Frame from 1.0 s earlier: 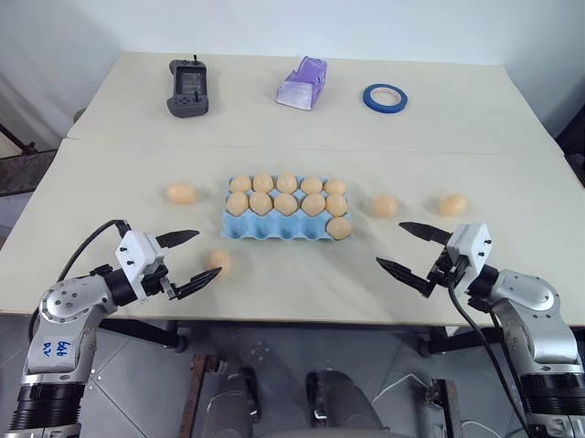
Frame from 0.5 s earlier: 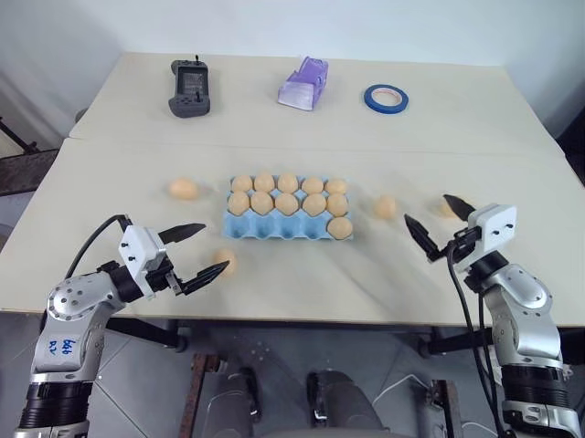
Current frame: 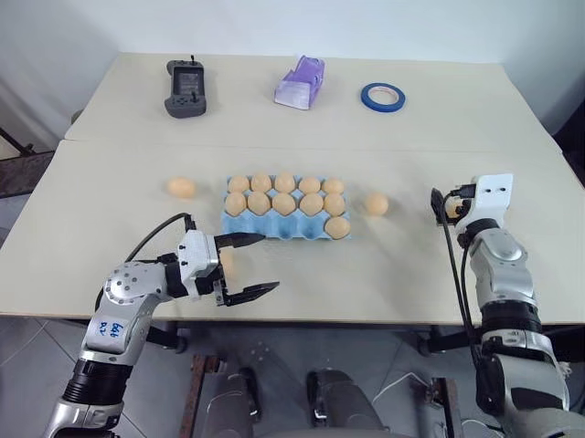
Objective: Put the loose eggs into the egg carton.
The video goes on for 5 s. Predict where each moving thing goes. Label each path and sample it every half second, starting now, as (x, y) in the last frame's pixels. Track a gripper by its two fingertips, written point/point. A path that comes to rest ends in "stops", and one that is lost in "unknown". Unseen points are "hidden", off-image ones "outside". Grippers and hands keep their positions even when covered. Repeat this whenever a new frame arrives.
brown egg: (454, 207) (418, 192) (371, 170) (314, 217) (311, 223) stops
brown egg: (376, 204) (374, 207) (375, 206) (381, 207) (380, 206) (377, 205) (379, 205) (381, 202) (366, 199) (332, 210) (297, 220)
left gripper: (266, 236)/(280, 283) (250, 234)/(267, 277) (229, 230)/(251, 269) (207, 234)/(232, 267) (223, 232)/(245, 267) (243, 231)/(261, 267) (247, 231)/(265, 268) (234, 232)/(258, 268) (218, 229)/(244, 264) (204, 233)/(232, 264) (190, 236)/(220, 265)
right gripper: (433, 188)/(470, 185) (394, 178)/(421, 172) (344, 162)/(363, 151) (287, 208)/(309, 185) (328, 224)/(358, 198) (384, 239)/(419, 216) (387, 231)/(418, 213) (371, 207)/(396, 197) (360, 202)/(381, 190) (354, 226)/(372, 203) (348, 250)/(364, 216)

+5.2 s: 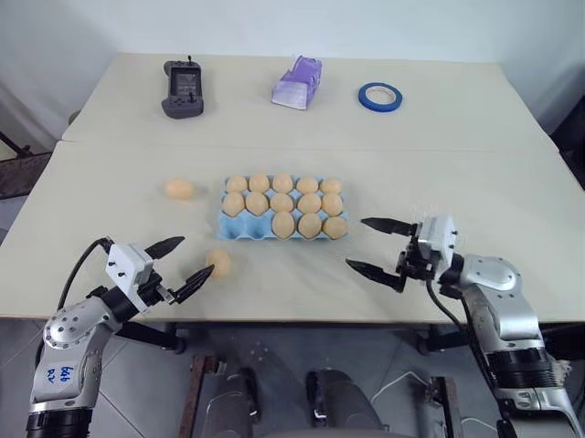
brown egg: (309, 225) (310, 225) (311, 225) (315, 224) (316, 224) (317, 224) stops
brown egg: (283, 224) (283, 224) (284, 224) (288, 224) (290, 224) (291, 224) (291, 224) (291, 224) (292, 223) stops
brown egg: (218, 264) (218, 264) (219, 264) (223, 258) (246, 239) (264, 224) (264, 224) (264, 224) (265, 223) stops
brown egg: (179, 189) (180, 189) (182, 188) (185, 188) (187, 187) (189, 186) (188, 186) (186, 185) (189, 186) (195, 192) (215, 203)
left gripper: (185, 237)/(215, 265) (194, 244)/(218, 266) (215, 246)/(233, 263) (228, 241)/(243, 257) (233, 220)/(254, 243) (214, 209)/(241, 239) (199, 194)/(229, 213) (184, 179)/(217, 188) (179, 173)/(211, 178) (194, 179)/(217, 192) (220, 191)/(235, 212)
right gripper: (346, 260)/(360, 221) (350, 275)/(363, 232) (350, 279)/(363, 236) (350, 281)/(364, 238) (347, 279)/(363, 237) (344, 277)/(360, 235) (338, 270)/(356, 229) (332, 263)/(352, 223) stops

